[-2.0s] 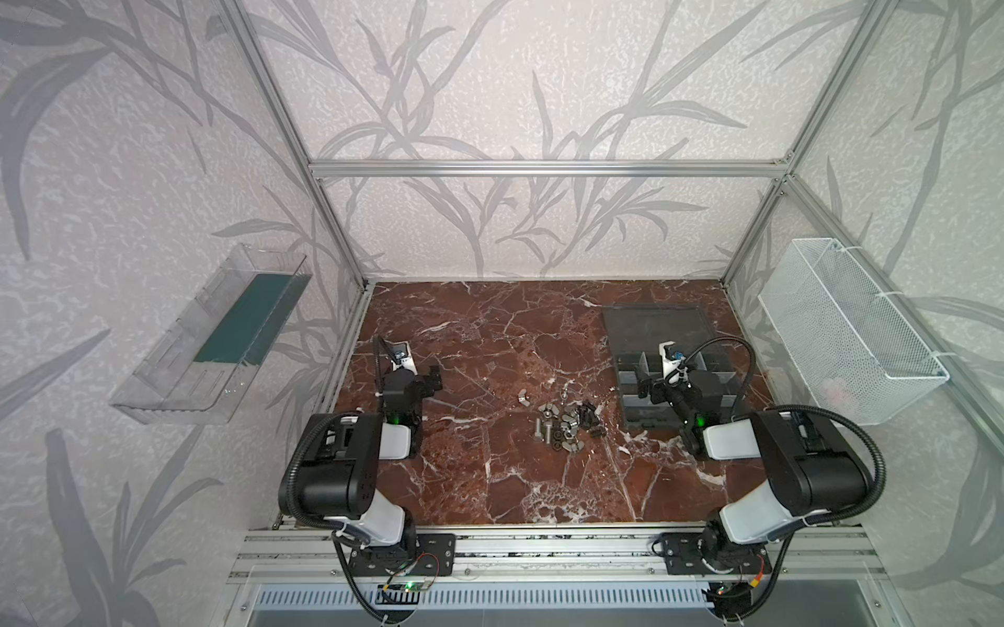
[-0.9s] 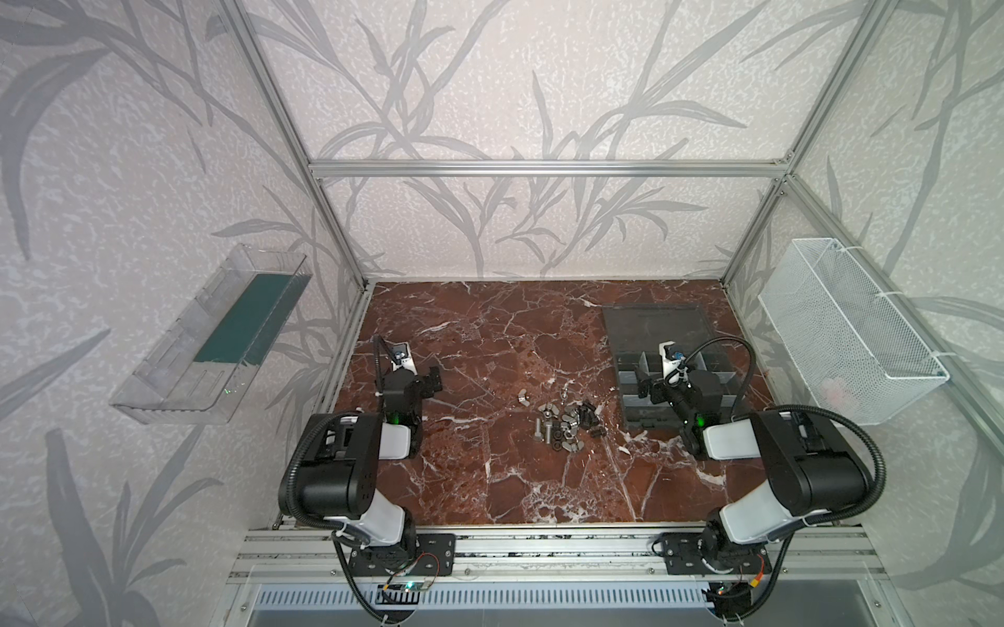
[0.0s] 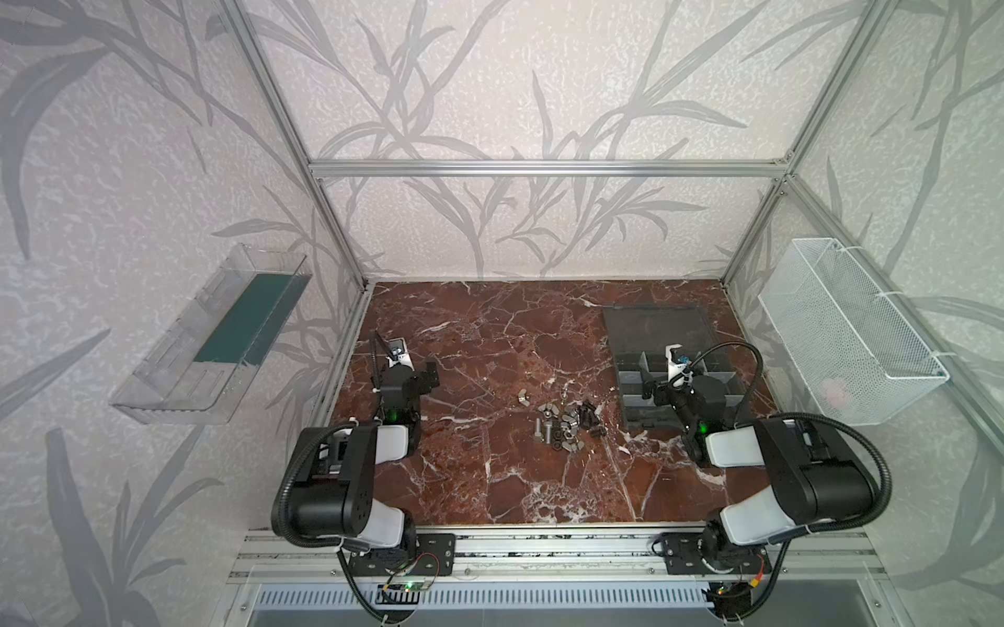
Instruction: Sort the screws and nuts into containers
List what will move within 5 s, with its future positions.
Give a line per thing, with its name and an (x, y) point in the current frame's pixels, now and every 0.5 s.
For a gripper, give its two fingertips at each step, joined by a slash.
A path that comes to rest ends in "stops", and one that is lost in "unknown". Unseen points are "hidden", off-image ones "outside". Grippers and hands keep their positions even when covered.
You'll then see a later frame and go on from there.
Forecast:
left gripper: (431, 361)/(435, 381) (427, 340)/(433, 362) (433, 344)/(442, 368) (446, 353)/(456, 377) (456, 355)/(464, 379) (458, 358)/(466, 383) stops
right gripper: (645, 359)/(645, 393) (649, 335)/(651, 367) (623, 354)/(630, 381) (587, 374)/(594, 399) (569, 369)/(572, 393) (559, 370)/(562, 393) (550, 371)/(552, 393) (544, 371)/(546, 393) (543, 372)/(546, 392) (549, 378)/(551, 393) (554, 384)/(555, 395)

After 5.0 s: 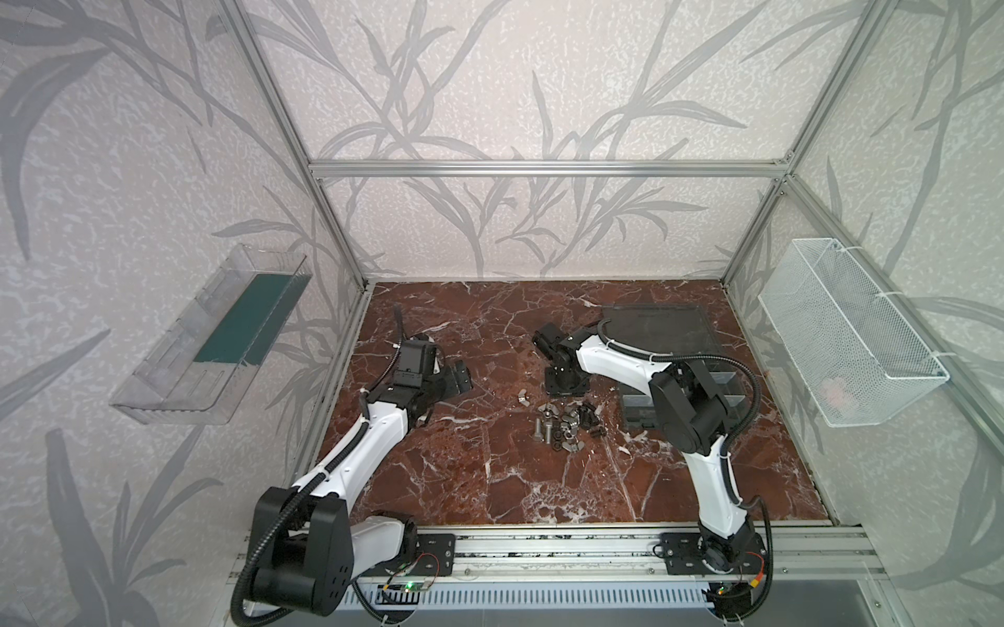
right gripper: (554, 384)/(555, 395) (562, 389)/(563, 397) (563, 390)/(565, 397) (568, 380)/(569, 386) (573, 368)/(574, 375) (622, 370)/(624, 376) (630, 375)/(631, 381) (627, 380)/(629, 386) (627, 380)/(629, 387) (624, 375)/(627, 386) (597, 379)/(602, 391)

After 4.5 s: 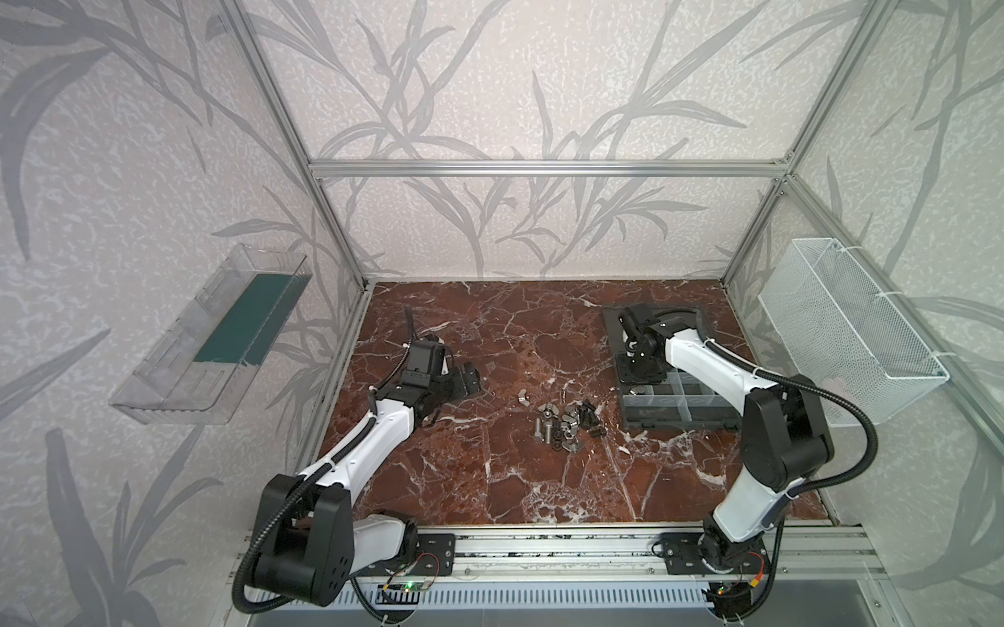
right gripper: (624, 375)/(627, 386) (597, 379)/(602, 391) (569, 382)/(577, 397) (532, 386)/(538, 400) (515, 391)/(519, 404) (517, 393)/(520, 404) (520, 395)/(523, 404) (522, 397)/(524, 403) (545, 387)/(546, 393) (597, 368)/(598, 374) (631, 375)/(632, 381)

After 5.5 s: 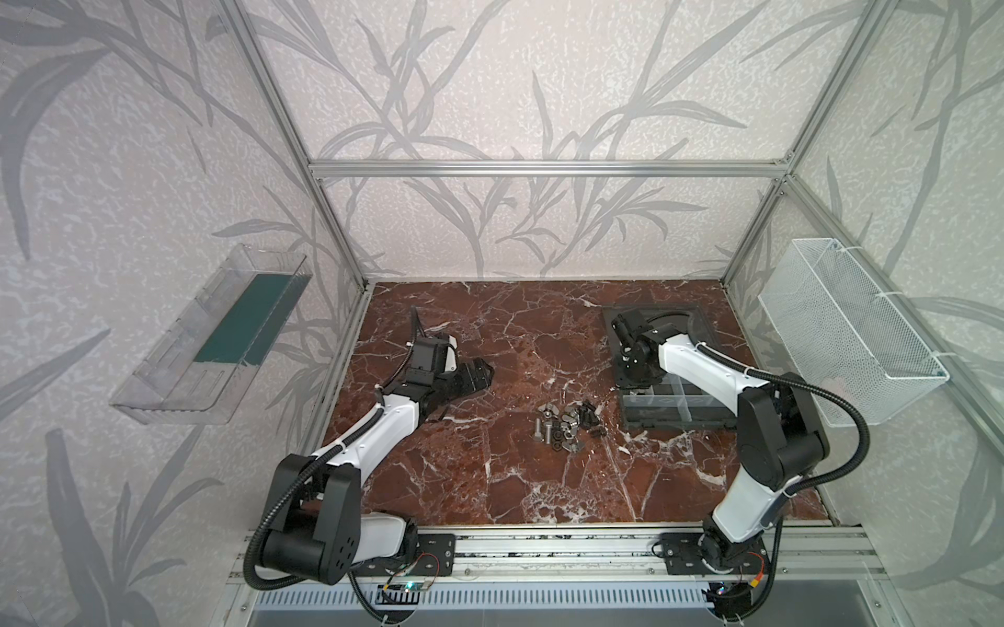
right gripper: (624, 382)/(626, 389) (623, 381)/(626, 390) (622, 371)/(626, 382) (620, 373)/(627, 389) (606, 412)/(615, 429) (579, 439)/(590, 455) (571, 447)/(582, 459) (565, 447)/(577, 456) stops

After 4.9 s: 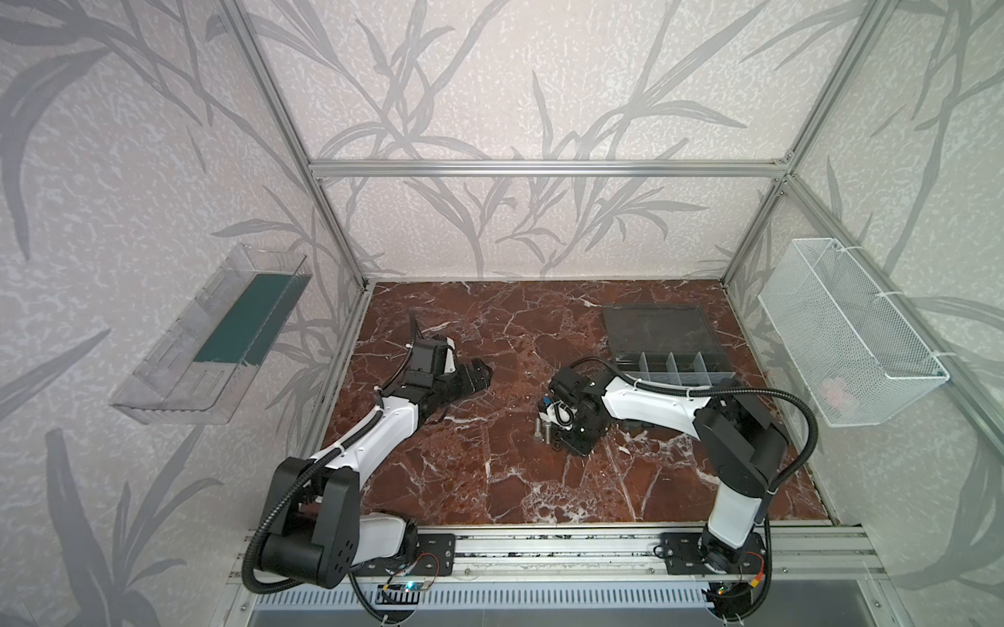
right gripper: (569, 445)/(576, 451) (575, 438)/(582, 444) (626, 386)/(632, 392) (631, 382)/(635, 389) (629, 381)/(634, 387) (626, 378)/(634, 387) (623, 375)/(631, 386) (584, 403)/(590, 415) (567, 416)/(573, 427) stops

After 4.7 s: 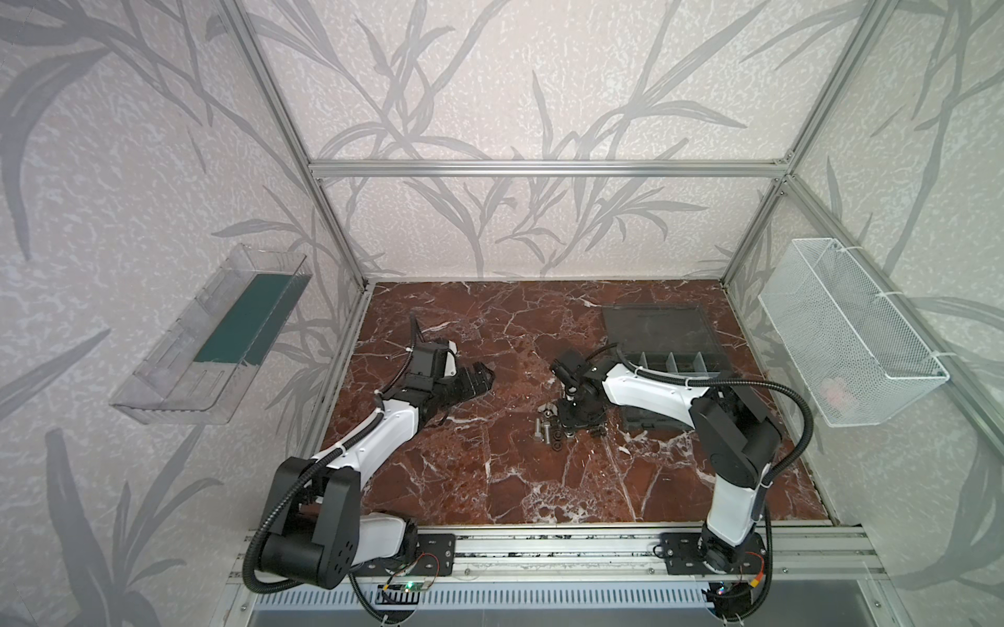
right gripper: (566, 422)/(571, 429) (573, 412)/(577, 420) (579, 403)/(584, 410) (606, 395)/(610, 401) (637, 387)/(640, 393) (634, 387)/(637, 393) (631, 381)/(634, 390) (626, 371)/(630, 383) (615, 366)/(620, 380) (569, 392)/(579, 406) (551, 386)/(560, 398)

